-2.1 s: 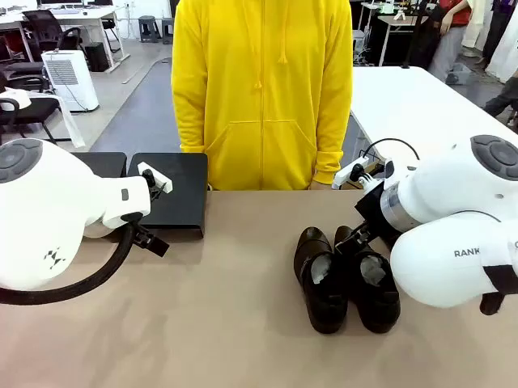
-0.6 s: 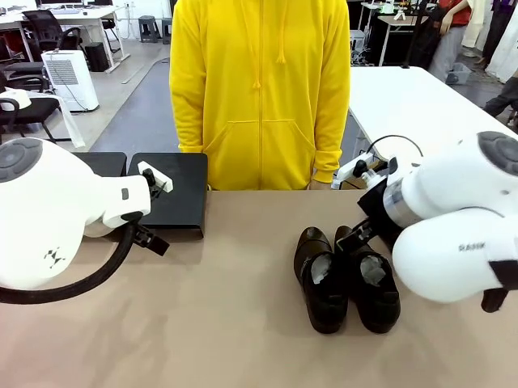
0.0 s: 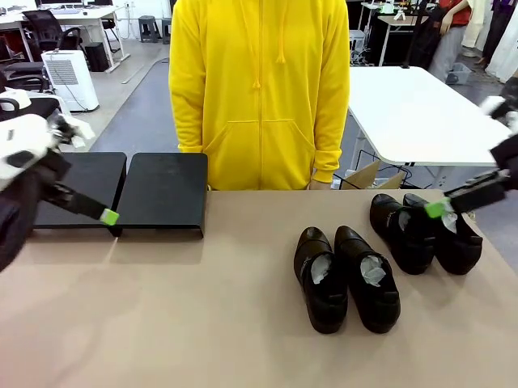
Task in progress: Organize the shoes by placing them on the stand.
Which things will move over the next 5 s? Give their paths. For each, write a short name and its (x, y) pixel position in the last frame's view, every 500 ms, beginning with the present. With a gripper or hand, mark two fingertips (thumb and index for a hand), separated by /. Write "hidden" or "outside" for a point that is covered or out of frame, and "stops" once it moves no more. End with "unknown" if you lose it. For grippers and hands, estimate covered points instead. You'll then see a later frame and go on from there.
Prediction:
black leather shoe: (321, 280) (321, 280) (320, 279) (312, 257) (292, 175) (289, 156) (286, 137) (283, 119) (282, 108) (290, 105) (285, 106)
wooden shoe brush: hidden hidden hidden hidden hidden hidden hidden (270, 109) (265, 108) (268, 102) (268, 91)
hand on the left: outside outside outside outside outside outside outside (282, 97)/(272, 111) (279, 97)/(267, 112) (278, 89)/(269, 104) (281, 79)/(273, 94)
hand on the right: (309, 199)/(317, 212) (306, 219)/(333, 235) (301, 241)/(344, 258) (292, 240)/(334, 257) (288, 153)/(306, 176) (291, 135)/(300, 163) (294, 117)/(294, 150) (295, 107)/(287, 137) (288, 121)/(281, 128) (297, 118)/(283, 127) (294, 116)/(285, 127)
robot's left gripper: (118, 220)/(90, 207) (85, 223)/(61, 210) (94, 225)/(69, 213) stops
robot's right gripper: (441, 197)/(422, 208) (499, 221)/(488, 230) (511, 224)/(499, 231) (510, 224)/(498, 232) (513, 221)/(499, 230) (477, 193)/(453, 198) (450, 204)/(418, 205) (443, 202)/(420, 205) (436, 217)/(413, 219) (429, 232)/(406, 234) (423, 238)/(408, 239)

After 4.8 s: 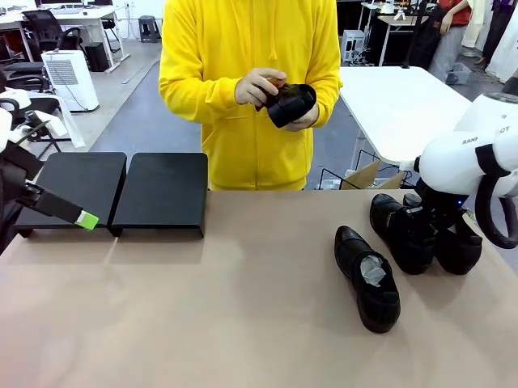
black leather shoe: (289, 104) (279, 108) (274, 121) (273, 135) (275, 141) (277, 145) (277, 151) (277, 155) (280, 146) (287, 121) (303, 113)
black leather shoe: (402, 233) (399, 233) (408, 217) (419, 201) (405, 188) (338, 191) (283, 264) (250, 318) (249, 320) stops
wooden shoe brush: (270, 91) (263, 91) (264, 103) (269, 121) (271, 129) (271, 129) (275, 135) (275, 141) (272, 135) (267, 119) (277, 103)
hand on the left: (285, 77)/(277, 93) (276, 81)/(268, 95) (282, 99)/(269, 108) (290, 118)/(274, 125) (292, 127)/(276, 134) (291, 131)/(273, 137) (291, 134)/(274, 141) (289, 148)/(271, 152) (287, 138)/(271, 145) (276, 112)/(270, 126) (284, 94)/(279, 112)
hand on the right: (297, 120)/(284, 128) (290, 110)/(287, 126) (291, 111)/(290, 130) (294, 118)/(291, 137) (295, 122)/(295, 140) (295, 125)/(297, 141) (295, 128)/(298, 145) (293, 129)/(297, 148) (298, 126)/(302, 143) (303, 105)/(299, 134) (315, 98)/(303, 131)
robot's right gripper: (426, 239)/(405, 240) (420, 239)/(415, 239) (423, 231)/(422, 231) (446, 203)/(445, 204) (443, 204)/(441, 204) (361, 203)/(359, 203) (278, 284)/(276, 284) (270, 321)/(268, 321) (268, 322)/(257, 321) (272, 312)/(237, 309) (285, 306)/(238, 304)

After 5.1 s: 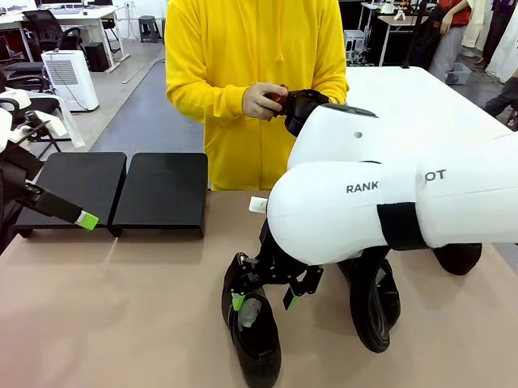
black leather shoe: (306, 112) (309, 113) (306, 111) (311, 107) (311, 98) (315, 98) (323, 101) (322, 103) (318, 109) (315, 113) (317, 114)
wooden shoe brush: (279, 100) (281, 96) (283, 94) (280, 92) (276, 89) (280, 90) (281, 98) (272, 105) (278, 105) (282, 104) (282, 101)
hand on the left: (287, 91)/(281, 109) (291, 82)/(283, 100) (293, 83)/(285, 101) (290, 79)/(282, 96) (282, 77)/(275, 95) (286, 85)/(280, 103) (286, 92)/(280, 108) (282, 94)/(273, 108) (295, 91)/(284, 102) (304, 88)/(292, 97) (299, 85)/(291, 98)
hand on the right: (317, 98)/(303, 131) (321, 100)/(305, 132) (320, 97)/(301, 130) (324, 94)/(293, 120) (321, 90)/(282, 107) (324, 90)/(286, 107) (336, 92)/(298, 118) (338, 96)/(312, 129) (324, 94)/(316, 134) (315, 93)/(317, 138) (326, 95)/(312, 139)
robot's left gripper: (92, 224)/(67, 212) (92, 224)/(67, 212) (92, 224)/(67, 212) (97, 222)/(72, 210) (149, 221)/(107, 216) (160, 226)/(119, 219) (284, 311)/(226, 315) (307, 314)/(254, 320) (305, 319)/(255, 324) (304, 323)/(259, 331) (287, 327)/(265, 332)
robot's right gripper: (284, 307)/(237, 305) (283, 307)/(236, 304) (304, 303)/(257, 304) (443, 269)/(393, 262) (512, 256)/(459, 235) outside/(479, 226) outside outside stops

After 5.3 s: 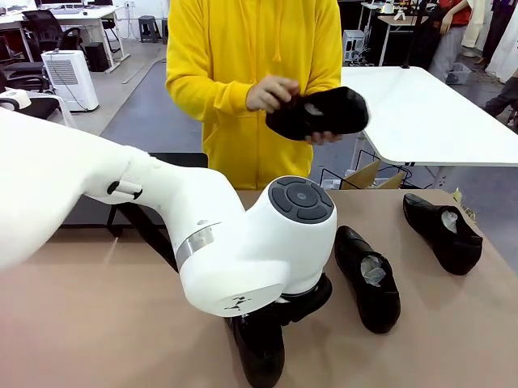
black leather shoe: (318, 114) (318, 113) (317, 112) (325, 118) (332, 124) (326, 119) (320, 121) (313, 124) (309, 126) (313, 126) (313, 122)
black leather shoe: (254, 323) (220, 259) (186, 195) (165, 167) (149, 155) (142, 168) (141, 173) (141, 178) (140, 183) stops
wooden shoe brush: (282, 99) (282, 98) (283, 98) (282, 105) (285, 109) (301, 99) (304, 98) (307, 98) (307, 99) (294, 106) (287, 109)
hand on the left: (297, 84)/(290, 99) (299, 84)/(290, 97) (300, 83)/(291, 96) (299, 90)/(290, 102) (300, 96)/(291, 109) (307, 95)/(303, 110) (317, 90)/(310, 104) (327, 86)/(318, 98) (331, 84)/(320, 96) (309, 93)/(300, 106) (295, 97)/(289, 112)
hand on the right: (332, 96)/(309, 140) (332, 95)/(311, 140) (332, 94)/(312, 140) (330, 99)/(320, 144) (329, 104)/(322, 144) (336, 102)/(304, 128) (335, 105)/(305, 135) (334, 108)/(306, 142) (333, 110)/(307, 147) (334, 107)/(303, 145) (331, 107)/(295, 138)
robot's left gripper: (281, 328)/(273, 330) (279, 327)/(277, 328) (224, 217)/(222, 217) (147, 179)/(145, 178) (153, 168)/(151, 168) (146, 177)/(144, 177) (146, 186)/(144, 185) (148, 187)/(144, 186) (156, 184)/(132, 178) (163, 176)/(125, 172) (163, 181)/(126, 175)

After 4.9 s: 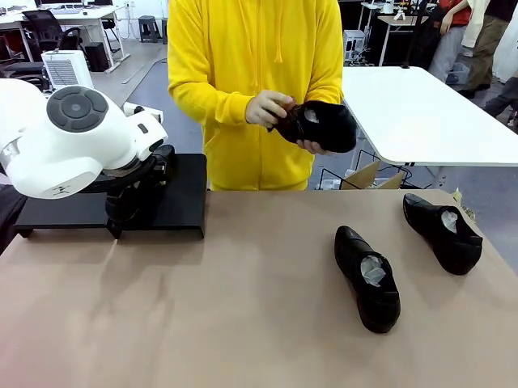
black leather shoe: (317, 126) (298, 107) (306, 101) (323, 112) (316, 115) (300, 131) (304, 184) (313, 245) (319, 281) stops
wooden shoe brush: (283, 112) (299, 95) (296, 110) (270, 114) (244, 125) (233, 132) (228, 136) (224, 139) (224, 141) (228, 140) (231, 139)
hand on the left: (291, 100)/(285, 115) (310, 83)/(303, 100) (295, 97)/(300, 120) (271, 102)/(276, 121) (245, 115)/(248, 134) (235, 123)/(236, 143) (230, 127)/(229, 148) (226, 132)/(221, 152) (225, 133)/(220, 154) (229, 132)/(228, 152) (232, 130)/(234, 150)
hand on the right: (335, 105)/(299, 143) (313, 114)/(277, 118) (321, 117)/(290, 129) (330, 101)/(304, 129) (319, 96)/(296, 128) (303, 104)/(285, 143) (310, 160)/(304, 193) (323, 228)/(331, 251) (324, 251)/(337, 267) (309, 209)/(315, 220) (300, 180)/(305, 188)
robot's left gripper: (163, 181)/(126, 176) (164, 174)/(125, 171) (161, 205)/(116, 211) (136, 202)/(88, 212) (142, 205)/(94, 213) stops
robot's right gripper: outside outside outside outside (501, 213)/(463, 216) (515, 211)/(475, 213) (483, 211)/(448, 215) (468, 212)/(436, 217) (482, 216)/(449, 219) (516, 224)/(480, 224) outside/(484, 225)

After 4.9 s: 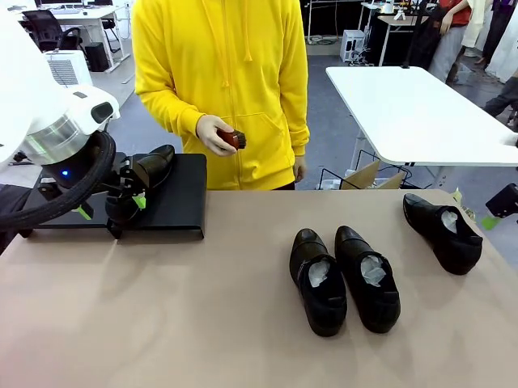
black leather shoe: (368, 279) (368, 279) (368, 279) (369, 276) (348, 188) (321, 126) (299, 116) (278, 106) (287, 105) (293, 102) (299, 97)
wooden shoe brush: (231, 139) (230, 138) (228, 138) (223, 137) (231, 140) (244, 129) (255, 108) (265, 87) (275, 87) stops
hand on the left: (232, 130)/(235, 150) (231, 129)/(230, 150) (230, 129)/(226, 150) (225, 130)/(219, 151) (232, 132)/(229, 153) (246, 117)/(245, 137) (260, 92)/(257, 110) (274, 67)/(270, 82) (290, 69)/(284, 84) stops
hand on the right: (296, 175)/(297, 182) (316, 202)/(336, 214) (335, 229)/(375, 247) (346, 254)/(400, 276) (339, 170)/(351, 202) (323, 112)/(307, 146) (308, 112)/(292, 137) (294, 112)/(276, 129) (303, 114)/(289, 129) (304, 117)/(291, 127) (306, 114)/(291, 123)
robot's right gripper: outside/(485, 225) outside/(483, 225) outside/(483, 225) (516, 225)/(482, 225) (513, 223)/(479, 223) (471, 216)/(442, 224) (457, 227)/(429, 236) (444, 232)/(416, 240) (443, 236)/(421, 241) (436, 238)/(429, 240) (436, 240)/(434, 240)

